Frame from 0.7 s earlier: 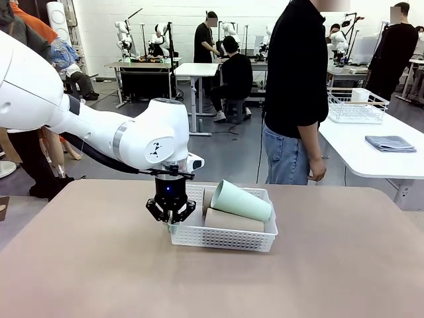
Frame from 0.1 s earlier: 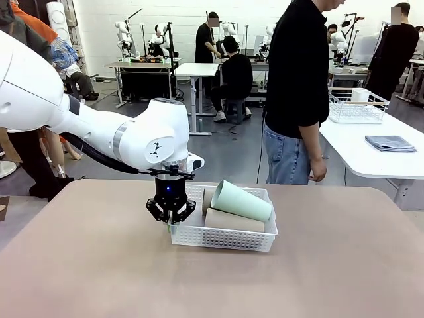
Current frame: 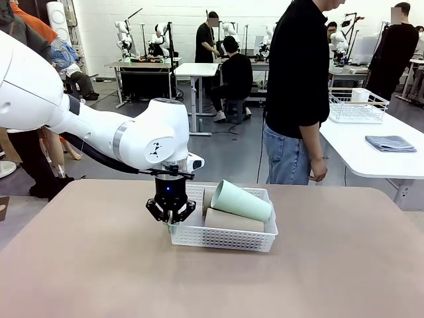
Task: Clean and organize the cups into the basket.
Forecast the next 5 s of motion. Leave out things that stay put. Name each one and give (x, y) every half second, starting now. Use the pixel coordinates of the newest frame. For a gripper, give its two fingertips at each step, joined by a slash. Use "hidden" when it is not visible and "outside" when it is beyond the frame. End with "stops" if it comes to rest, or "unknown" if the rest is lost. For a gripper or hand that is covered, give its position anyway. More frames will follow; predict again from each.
white plastic basket: (222, 219) (222, 219) (217, 219) (210, 217) (156, 213) (96, 223) (76, 227) stops
mint green cup: (240, 202) (240, 202) (236, 201) (229, 200) (178, 197) (119, 203) (98, 205) stops
beige cup: (233, 225) (233, 225) (229, 224) (222, 223) (170, 219) (111, 228) (89, 231) stops
robot's left gripper: (173, 232)/(172, 231) (173, 232)/(172, 231) (173, 232)/(172, 231) (171, 231)/(169, 231) (105, 222)/(103, 222) (32, 246)/(30, 246) (18, 249)/(16, 249) (24, 248)/(12, 249) (29, 247)/(10, 248) (35, 244)/outside (33, 243)/outside

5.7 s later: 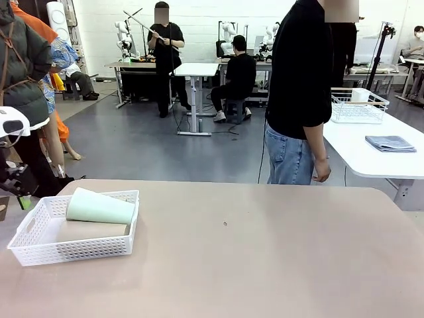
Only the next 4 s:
robot's left gripper: (25, 207)/outside (23, 208)/outside (24, 206)/outside outside outside outside outside outside outside

